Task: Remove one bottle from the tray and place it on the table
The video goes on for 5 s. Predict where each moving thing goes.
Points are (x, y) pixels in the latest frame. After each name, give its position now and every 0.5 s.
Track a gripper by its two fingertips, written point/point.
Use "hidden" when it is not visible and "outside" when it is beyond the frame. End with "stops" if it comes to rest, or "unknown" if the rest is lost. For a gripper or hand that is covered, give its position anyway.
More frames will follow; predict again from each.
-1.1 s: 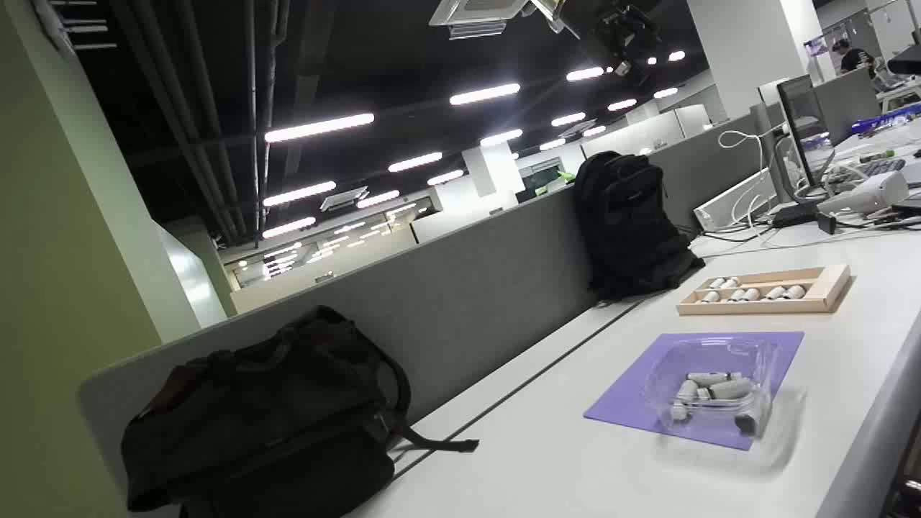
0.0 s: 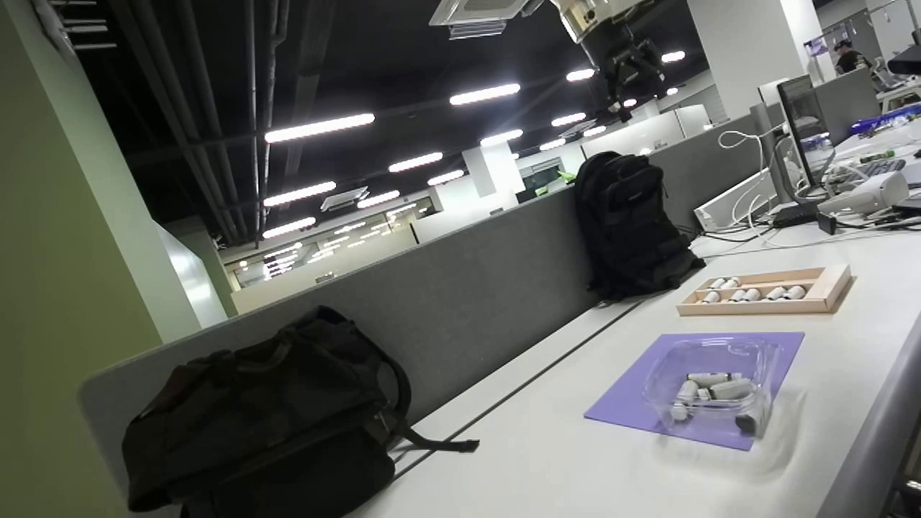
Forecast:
gripper: (661, 100)/(628, 121) (684, 126)/(648, 144) (678, 126)/(642, 144) (698, 193)/(659, 206) (730, 258)/(688, 265) (728, 262)/(687, 268) (722, 275)/(681, 278) (725, 285)/(684, 287) (731, 296)/(692, 298) (722, 303)/(704, 304) (714, 297)/(701, 297)

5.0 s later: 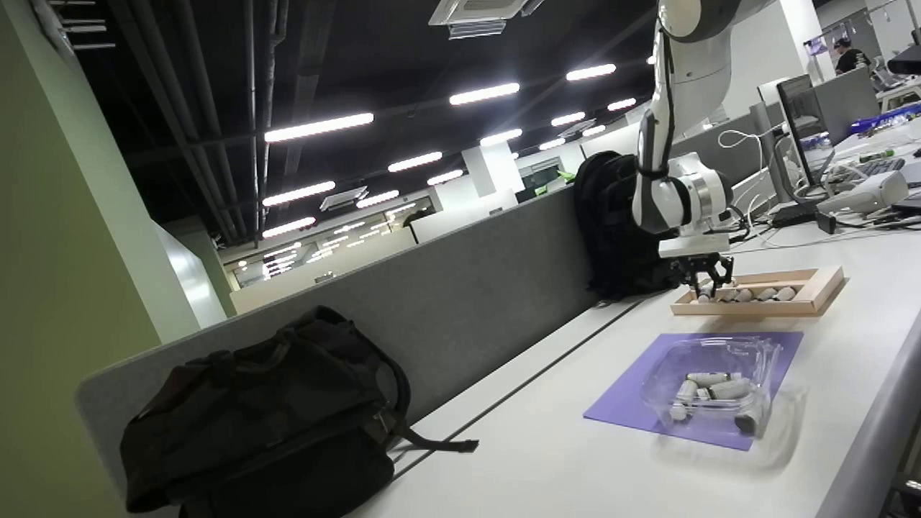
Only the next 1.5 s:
small white bottle: (705, 289) (700, 284) (707, 314) (703, 331)
gripper: (714, 297)/(701, 297) (704, 280)/(692, 283) (719, 326)/(708, 331) (715, 339)/(706, 348)

